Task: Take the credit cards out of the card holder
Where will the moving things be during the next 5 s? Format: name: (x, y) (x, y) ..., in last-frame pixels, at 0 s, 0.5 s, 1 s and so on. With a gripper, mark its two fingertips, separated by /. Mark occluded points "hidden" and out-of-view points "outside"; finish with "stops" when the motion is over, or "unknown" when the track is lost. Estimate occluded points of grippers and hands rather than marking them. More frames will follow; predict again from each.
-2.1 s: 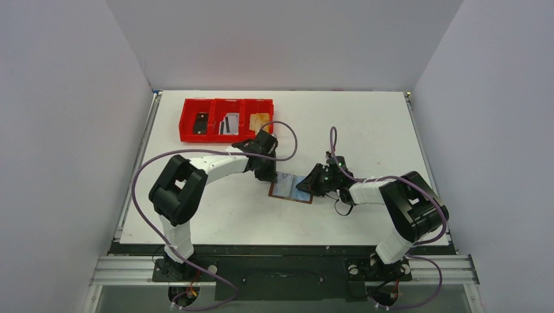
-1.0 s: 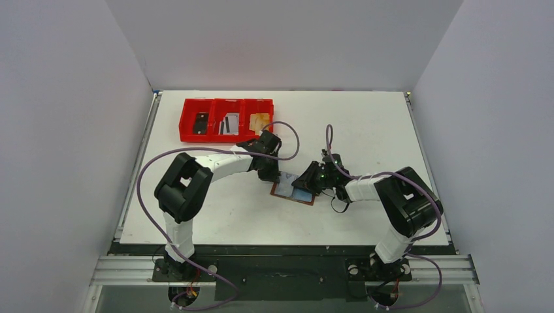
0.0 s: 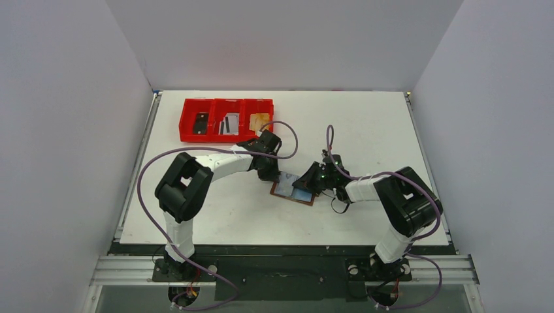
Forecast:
silver credit card: (287, 185) (289, 185) (293, 186) (295, 187) (299, 188) (303, 189) (305, 188) (303, 179) (295, 168) (293, 163) (291, 162)
robot's left gripper: (277, 181)/(278, 181) (275, 181)/(277, 181) (276, 181)/(277, 181) (276, 181)/(277, 181) (275, 181)/(277, 181) (275, 181)/(277, 181) (267, 180)/(274, 179) (272, 165)/(282, 162) (284, 166)/(291, 162) (288, 164)/(294, 160) (291, 163)/(292, 162)
robot's right gripper: (293, 184)/(294, 185) (297, 185)/(298, 186) (300, 186)/(301, 187) (302, 187)/(303, 188) (306, 189)/(307, 190) (311, 191)/(312, 191) (313, 189)/(314, 190) (308, 176)/(309, 177) (301, 166)/(302, 167) (299, 161)/(300, 162) (297, 159)/(304, 167)

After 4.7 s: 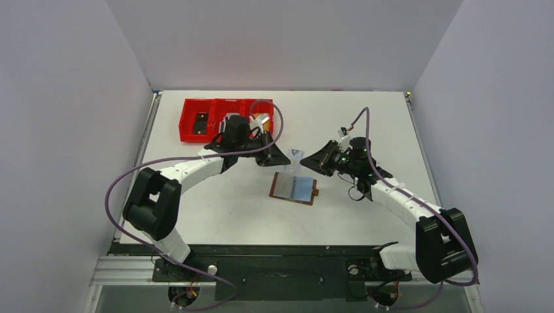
silver credit card: (293, 162) (289, 162) (269, 146) (235, 124) (221, 118) (228, 121) stops
robot's left gripper: (290, 162)/(290, 162) (290, 164)/(291, 164) (268, 147)/(269, 146) (225, 116)/(227, 115) (221, 119)/(222, 118) (223, 118)/(229, 115) (222, 110)/(229, 107) (234, 131)/(243, 128) (249, 166)/(258, 165) (248, 171)/(257, 171) (246, 171)/(255, 170)
robot's right gripper: (300, 161)/(301, 162) (300, 158)/(311, 167) (309, 162)/(322, 171) (310, 166)/(324, 174) (312, 167)/(327, 175) (314, 168)/(329, 176) (315, 167)/(330, 175) (310, 171)/(326, 178) (297, 179)/(314, 185) (289, 179)/(307, 184) (288, 179)/(305, 184)

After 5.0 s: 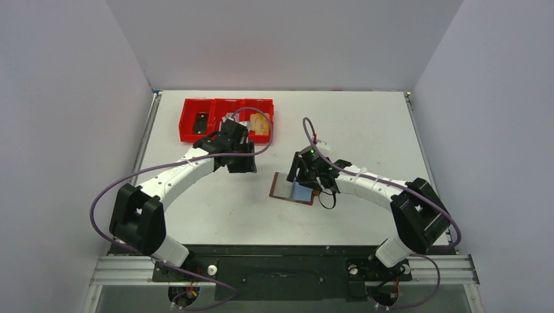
brown card holder with blue sleeves: (293, 188) (293, 188) (292, 188) (290, 188) (286, 189) (280, 195) stops
gold credit card: (284, 186) (284, 186) (283, 186) (280, 186) (276, 188) (269, 195) stops
robot's left gripper: (246, 171)/(255, 170) (246, 171)/(255, 170) (245, 171)/(254, 171) (245, 171)/(254, 170) (247, 185)/(256, 184) (257, 195)/(262, 193) (261, 195)/(262, 194) (263, 197)/(264, 196) (266, 196)/(267, 195) (268, 194)/(269, 194) (284, 190)/(285, 190)
robot's right gripper: (288, 179)/(305, 184) (282, 180)/(298, 183) (279, 185)/(292, 186) (280, 186)/(287, 186) (279, 189)/(281, 189) (273, 194)/(274, 195) (274, 194)/(275, 195) (274, 194)/(275, 195) (273, 191)/(282, 193) (283, 183)/(294, 186) (295, 178)/(307, 181)

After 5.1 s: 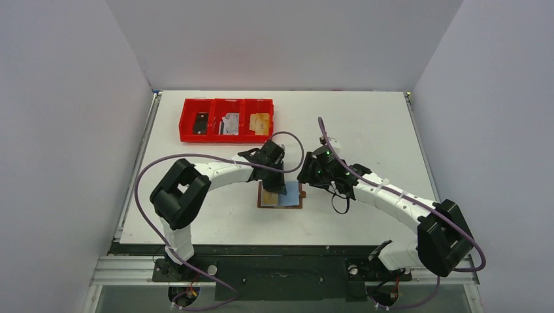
robot's left gripper: (285, 192)/(286, 192) (284, 191)/(286, 191) (266, 179)/(267, 179) (260, 188)/(262, 188) (261, 194)/(262, 194) (263, 195)/(264, 195) (265, 195)/(266, 195) (266, 195)/(269, 195) (268, 194)/(271, 194) stops
robot's right gripper: (298, 178)/(310, 181) (301, 179)/(313, 182) (286, 180)/(298, 182) (276, 188)/(285, 189) (273, 188)/(280, 190) (274, 190)/(281, 192) (274, 190)/(280, 192) (275, 188)/(281, 190) (280, 188)/(284, 190) (283, 188)/(286, 190) (286, 189)/(289, 191)

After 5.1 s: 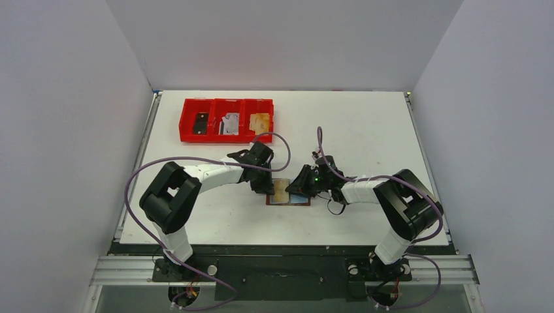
gold credit card: (280, 191) (282, 191) (284, 190) (287, 189) (291, 188) (296, 187) (300, 187) (300, 184) (298, 179) (292, 170) (289, 165)
robot's left gripper: (271, 193)/(274, 193) (271, 193)/(274, 193) (273, 192)/(275, 192) (274, 192)/(275, 191) (275, 191)/(276, 191) (275, 191)/(276, 191) (275, 191)/(276, 191) (268, 191)/(277, 189) (272, 177)/(283, 174) (282, 174)/(290, 169) (287, 167)/(289, 165)
robot's right gripper: (286, 189)/(289, 190) (287, 189)/(288, 190) (290, 188)/(291, 188) (294, 187)/(295, 188) (297, 187)/(298, 188) (302, 186)/(303, 187) (307, 185)/(308, 186) (307, 183)/(308, 184) (304, 177)/(305, 178) (298, 166)/(299, 166) (296, 164)/(297, 164)

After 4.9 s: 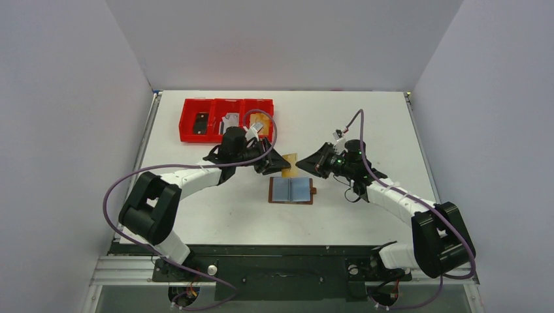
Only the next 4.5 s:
gold credit card: (289, 165) (289, 166) (275, 144) (259, 122) stops
robot's left gripper: (287, 168)/(290, 164) (288, 167)/(288, 167) (274, 147)/(275, 146) (254, 125)/(255, 125) (256, 118)/(257, 118) (255, 120)/(261, 118) (250, 120)/(260, 117) (245, 113)/(255, 110) (238, 114)/(249, 110) (243, 148)/(255, 146)
robot's right gripper: (296, 164)/(297, 164) (292, 160)/(301, 168) (303, 161)/(315, 169) (307, 164)/(320, 171) (310, 165)/(324, 172) (311, 166)/(325, 173) (312, 165)/(326, 173) (311, 166)/(326, 173) (310, 168)/(325, 175) (296, 178)/(312, 183)

